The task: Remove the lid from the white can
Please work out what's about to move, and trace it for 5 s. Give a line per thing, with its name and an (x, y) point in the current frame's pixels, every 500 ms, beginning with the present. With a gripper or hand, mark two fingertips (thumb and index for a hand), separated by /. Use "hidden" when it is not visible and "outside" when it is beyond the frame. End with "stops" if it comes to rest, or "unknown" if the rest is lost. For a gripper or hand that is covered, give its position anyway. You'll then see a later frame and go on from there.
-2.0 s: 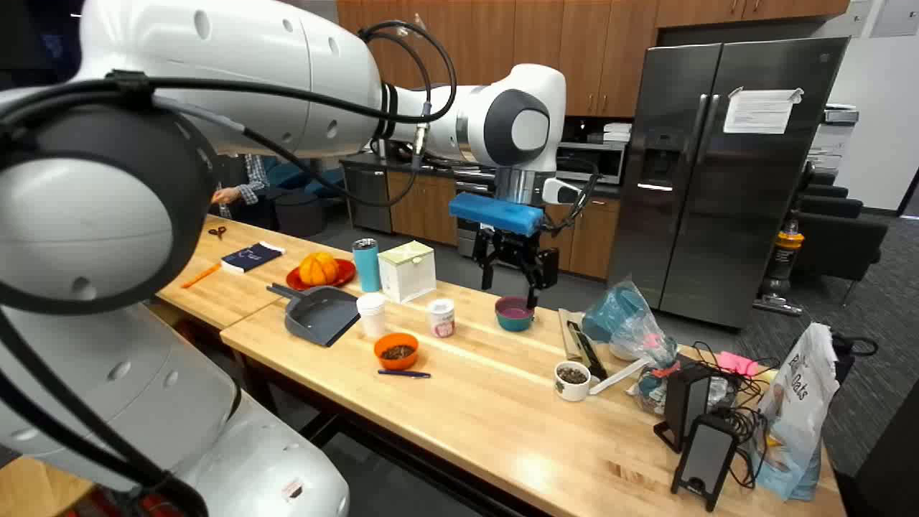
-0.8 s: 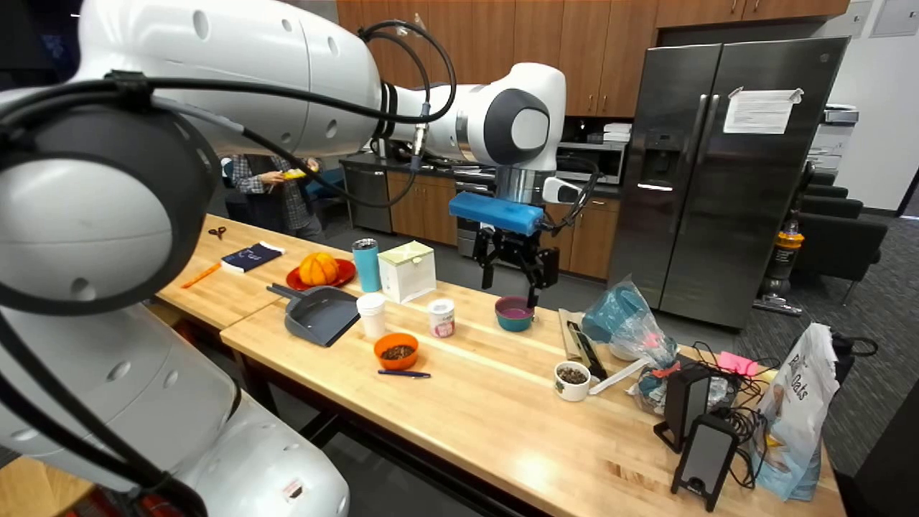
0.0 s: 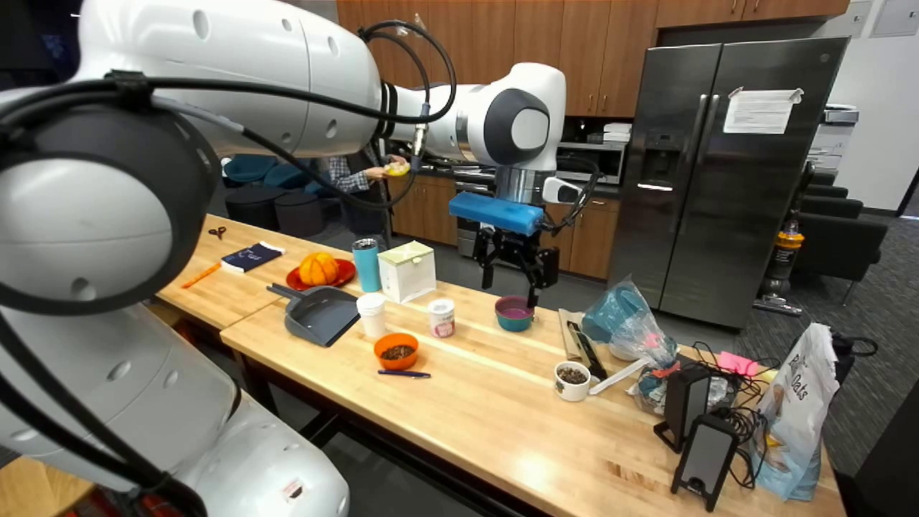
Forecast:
yellow plate: (395, 171) (471, 175) hidden hidden (862, 213) hidden hidden hidden hidden hidden hidden
human hand on the left: (402, 161)/(408, 167) outside outside outside (841, 192)/(849, 200) outside outside outside outside outside outside
human hand on the right: (383, 169)/(389, 175) (458, 172)/(464, 178) outside outside (866, 210)/(873, 217) outside outside outside outside outside outside
gripper: (530, 308)/(489, 291) (530, 308)/(489, 291) (530, 308)/(489, 291) (529, 302)/(488, 287) (531, 286)/(492, 274) (517, 283)/(480, 274) (496, 285)/(459, 278) (490, 287)/(455, 283) (488, 291)/(453, 287) (489, 291)/(455, 287) (495, 288)/(462, 286)

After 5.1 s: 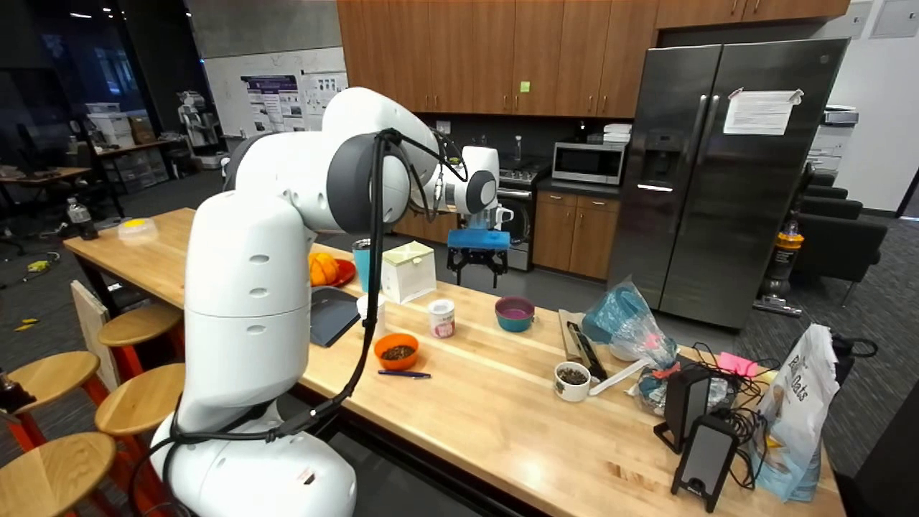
gripper: (494, 288)/(461, 285) (484, 285)/(452, 285) (482, 289)/(451, 291) (475, 290)/(446, 292) (470, 289)/(442, 292) (461, 291)/(434, 295) (460, 295)/(433, 297) (462, 295)/(436, 298) (461, 300)/(435, 301) (453, 302)/(440, 303) (451, 299)/(446, 299)

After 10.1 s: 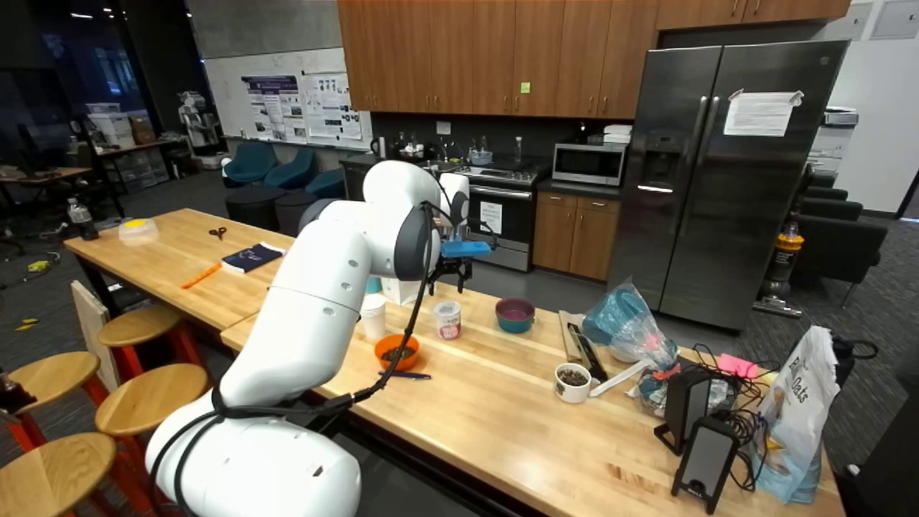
clear plastic lid: (447, 307) (447, 307) (447, 307) (447, 308) (448, 308) (446, 306) (436, 302) (431, 294) (428, 289) (428, 292) (435, 300)
yellow plate: hidden (736, 212) (582, 197) (497, 192) hidden (299, 184) (223, 195) (173, 214) stops
human hand on the left: outside (738, 200)/(733, 206) (584, 188)/(580, 192) (498, 187)/(492, 190) outside (301, 175)/(295, 179) (221, 183)/(216, 188) (168, 205)/(161, 209) (160, 191)/(154, 197) (163, 180)/(157, 183) (167, 176)/(162, 179)
human hand on the right: outside (736, 211)/(733, 221) (578, 194)/(575, 202) (490, 188)/(487, 195) outside (289, 180)/(286, 188) (223, 192)/(219, 201) (185, 209)/(180, 216) (161, 199)/(155, 207) (156, 194)/(150, 200) (168, 174)/(163, 174)
gripper: (459, 292)/(432, 295) (459, 298)/(432, 300) (458, 299)/(432, 300) (451, 304)/(439, 304) (447, 303)/(443, 303) (444, 300)/(442, 300) (437, 297)/(434, 297) (433, 287)/(430, 287) (432, 280)/(430, 280) (432, 283)/(429, 283) (444, 291)/(441, 290)

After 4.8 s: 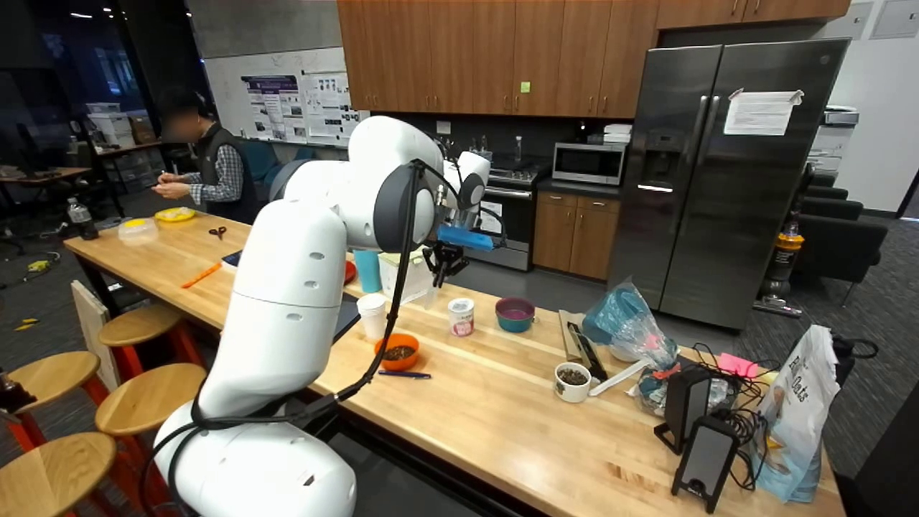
clear plastic lid: (431, 296) (439, 307) (439, 317) (438, 323) (439, 327) (444, 335) (449, 342) (457, 345) (460, 341) (457, 338) (451, 337)
human hand on the left: (165, 177)/(159, 178) (171, 180)/(165, 184) (178, 203)/(172, 207) (178, 203)/(172, 207) (178, 203)/(172, 207) (176, 203)/(169, 206) (177, 178)/(171, 176) (179, 154)/(175, 150) (179, 152)/(174, 149) (179, 151)/(174, 149) outside
human hand on the right: (158, 185)/(152, 190) (180, 160)/(176, 156) (189, 149)/(185, 146) (191, 151)/(187, 147) (192, 152)/(188, 149) (192, 153)/(188, 150) (188, 153)/(183, 150) (179, 158)/(174, 155) (179, 158)/(173, 157) (177, 162)/(172, 164) outside
gripper: (438, 288)/(435, 287) (447, 297)/(444, 296) (447, 311)/(445, 309) (447, 318)/(444, 316) (448, 321)/(445, 320) (451, 330)/(449, 328) (456, 338)/(453, 336) (467, 342)/(464, 341) (471, 335)/(468, 334) (466, 329)/(463, 328) (462, 329)/(459, 328)

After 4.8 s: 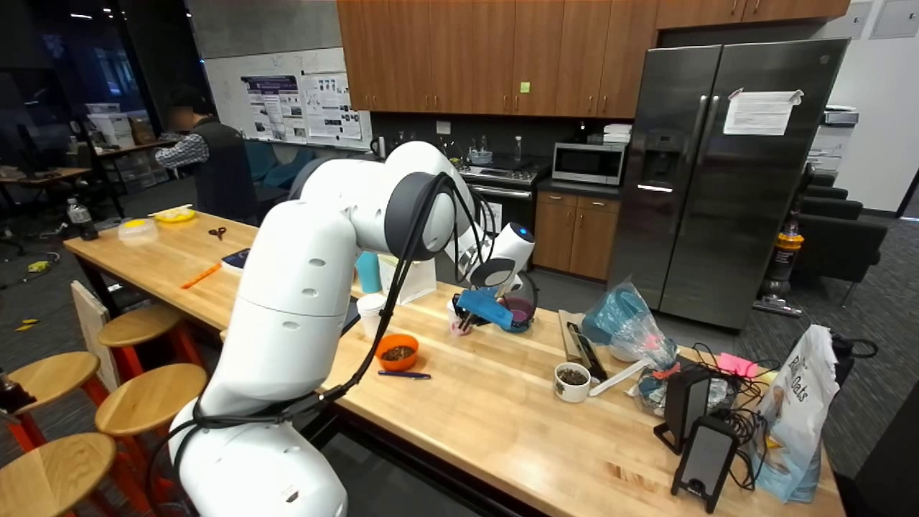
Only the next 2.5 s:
clear plastic lid: (454, 336) (446, 339) (440, 343) (439, 347) (445, 351) (445, 352)
human hand on the left: outside outside outside outside (255, 143)/(260, 140) (281, 139)/(285, 137)
human hand on the right: outside outside outside outside (258, 144)/(263, 142) (285, 142)/(290, 139)
gripper: (463, 329)/(460, 327) (455, 332)/(453, 330) (441, 337)/(439, 335) (448, 340)/(446, 338) (455, 346)/(448, 340) (464, 351)/(445, 335)

